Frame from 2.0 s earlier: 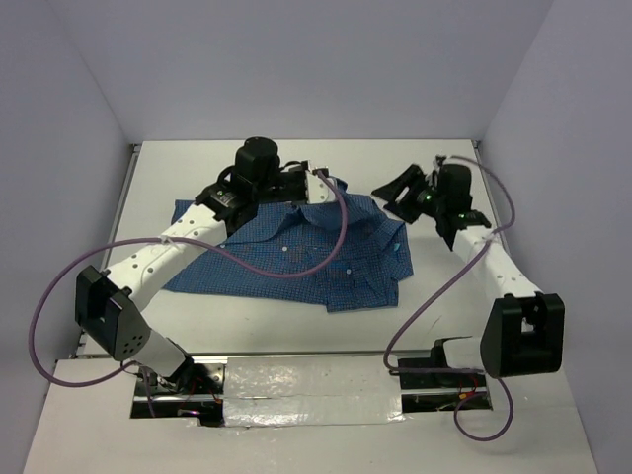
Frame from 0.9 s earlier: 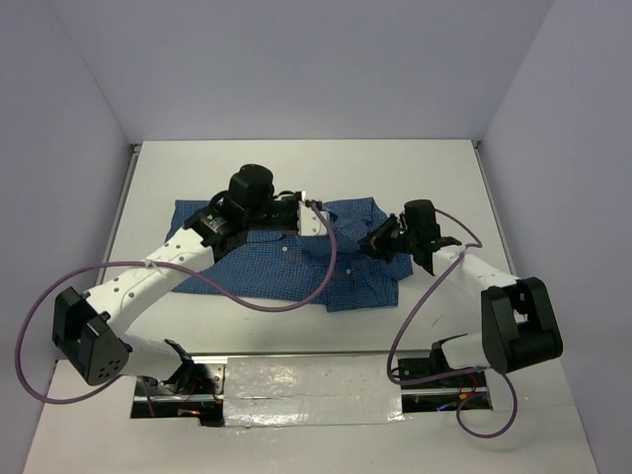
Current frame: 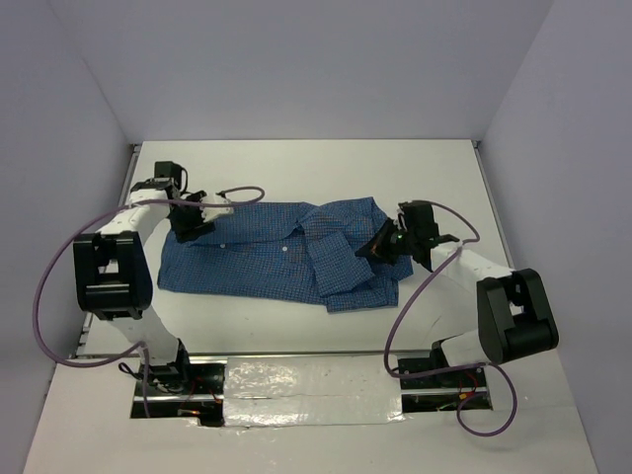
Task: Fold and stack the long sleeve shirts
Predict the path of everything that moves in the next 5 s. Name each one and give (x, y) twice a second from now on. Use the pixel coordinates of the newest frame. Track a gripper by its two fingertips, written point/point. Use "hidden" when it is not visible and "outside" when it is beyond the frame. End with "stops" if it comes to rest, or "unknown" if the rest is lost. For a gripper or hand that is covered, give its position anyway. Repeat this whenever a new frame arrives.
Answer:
robot's left gripper: (192, 219)/(196, 238) (194, 227)/(195, 244) (198, 239)/(198, 246) (197, 237)/(197, 237) (180, 197)/(180, 197) (178, 210)/(178, 210) (187, 202)/(189, 231) (196, 193)/(207, 221) (198, 225)/(215, 249) (197, 226)/(214, 250) (216, 216)/(226, 246)
robot's right gripper: (357, 253)/(357, 253) (361, 256)/(361, 256) (361, 255)/(361, 255) (362, 257)/(362, 257) (366, 233)/(366, 233) (369, 261)/(369, 261) (381, 266)/(401, 275) (339, 234)/(358, 223) (315, 258)/(330, 243) (320, 260)/(329, 251) (324, 254)/(324, 254)

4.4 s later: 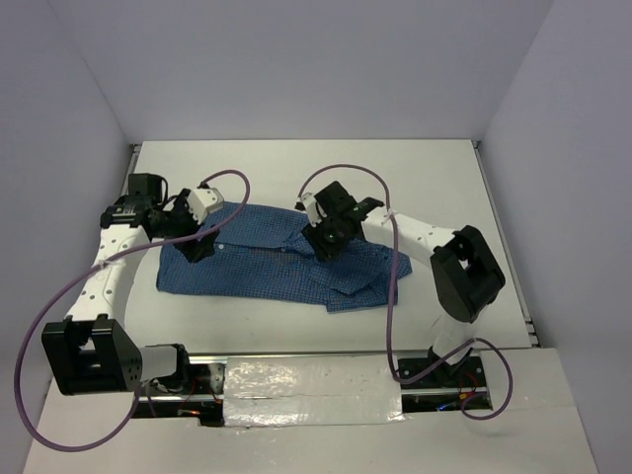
blue checked long sleeve shirt: (288, 256) (289, 258) (290, 260) (290, 261) (289, 262) (290, 263) (290, 263) (290, 263) (290, 261) (289, 250) (291, 226)
robot's left gripper: (197, 226)/(214, 251) (210, 216)/(221, 245) (287, 233)/(284, 264) (237, 224)/(237, 252) (192, 229)/(191, 251) (190, 239)/(190, 239) (188, 218)/(188, 218) (189, 224)/(189, 224) (189, 224)/(189, 224) (190, 184)/(190, 184) (192, 162)/(192, 162)
robot's right gripper: (319, 260)/(328, 250) (325, 255)/(325, 255) (316, 257)/(316, 257) (321, 288)/(329, 283) (322, 294)/(331, 289) (329, 293)/(329, 293) (333, 287)/(341, 283) (326, 289)/(332, 286) (325, 296)/(325, 296) (352, 174)/(352, 174) (374, 87)/(374, 87)

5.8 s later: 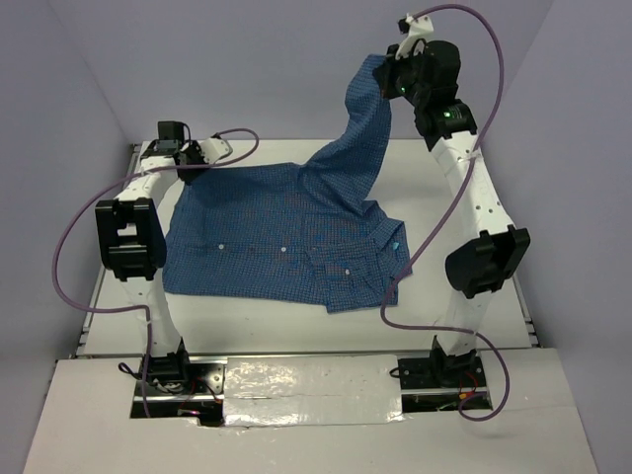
blue checked long sleeve shirt: (291, 218) (292, 230) (290, 249) stops
robot's left gripper: (196, 172)/(196, 172) (194, 182)/(194, 182) (189, 210)/(189, 210) (188, 226)/(188, 226) (190, 216)/(189, 244) (169, 173)/(188, 189) (164, 197)/(188, 202) (179, 203)/(190, 204) (180, 210)/(180, 210) (174, 205)/(185, 205) (187, 166)/(203, 178)
robot's right gripper: (375, 70)/(375, 70) (376, 111)/(376, 111) (377, 189)/(377, 189) (350, 245)/(350, 245) (337, 266)/(345, 261) (369, 207)/(376, 209) (367, 195)/(380, 201) (367, 201)/(370, 203) (378, 194)/(378, 194) (372, 184)/(387, 194) (362, 198)/(383, 199)

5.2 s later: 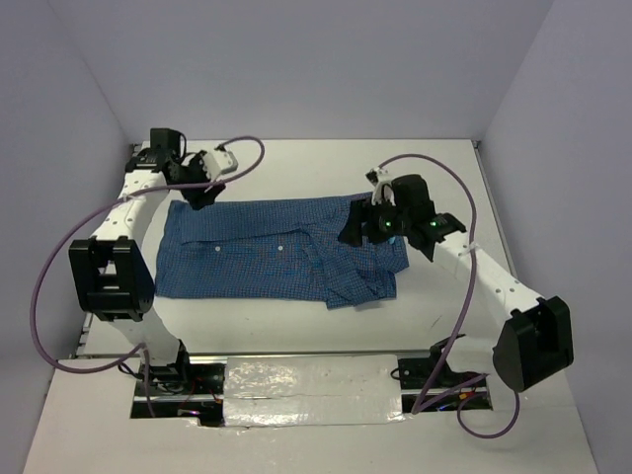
robot's left gripper: (203, 184)/(213, 202) (184, 223)/(189, 242) (187, 233)/(188, 236) (187, 235)/(187, 235) (180, 214)/(180, 214) (194, 231)/(195, 243) (194, 230)/(195, 241) (207, 230)/(208, 242) (209, 229)/(211, 239) (206, 229)/(207, 233) (205, 225)/(205, 225)
robot's right gripper: (339, 236)/(360, 231) (332, 266)/(355, 259) (334, 267)/(349, 263) (345, 266)/(345, 266) (351, 271)/(351, 271) (351, 271)/(351, 271) (350, 270)/(350, 270) stops

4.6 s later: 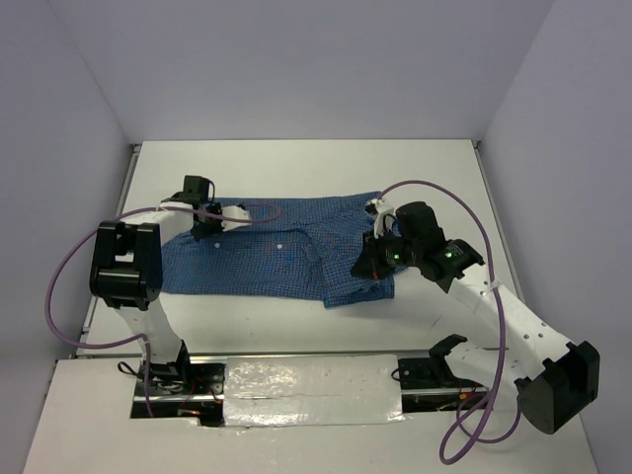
robot's left gripper: (206, 231)/(206, 231) (202, 217)/(202, 217) (198, 218)/(198, 218) (188, 238)/(188, 240) (196, 210)/(196, 235) (297, 230)/(292, 261) (336, 261)/(332, 286) (334, 270)/(334, 270) (324, 270)/(324, 270) (310, 272)/(310, 272) (312, 268)/(312, 268)
robot's right gripper: (352, 271)/(352, 271) (356, 265)/(356, 265) (356, 289)/(356, 289) (352, 293)/(352, 293) (351, 292)/(351, 292) (346, 276)/(346, 276) (344, 276)/(344, 276) (339, 280)/(349, 272) (343, 284)/(343, 284) (325, 299)/(325, 299) (326, 296)/(326, 296)

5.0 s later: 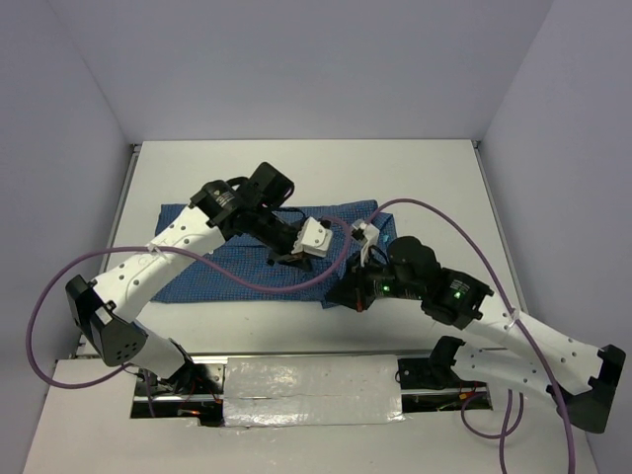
robot's left gripper: (312, 268)/(312, 268) (326, 233)/(326, 233) (313, 198)/(313, 198) (314, 193)/(314, 193) (313, 245)/(313, 249) (312, 258)/(304, 289) (281, 205)/(292, 225) (291, 226)/(308, 241) (296, 225)/(311, 240) (302, 237)/(306, 241) (307, 240)/(307, 240)
robot's right gripper: (326, 296)/(326, 296) (343, 257)/(343, 257) (349, 236)/(355, 235) (358, 229)/(363, 230) (357, 237)/(365, 239) (359, 239)/(370, 241) (344, 231)/(356, 236) (338, 253)/(340, 254) (341, 262)/(353, 266) (341, 232)/(355, 236) (342, 239)/(342, 239)

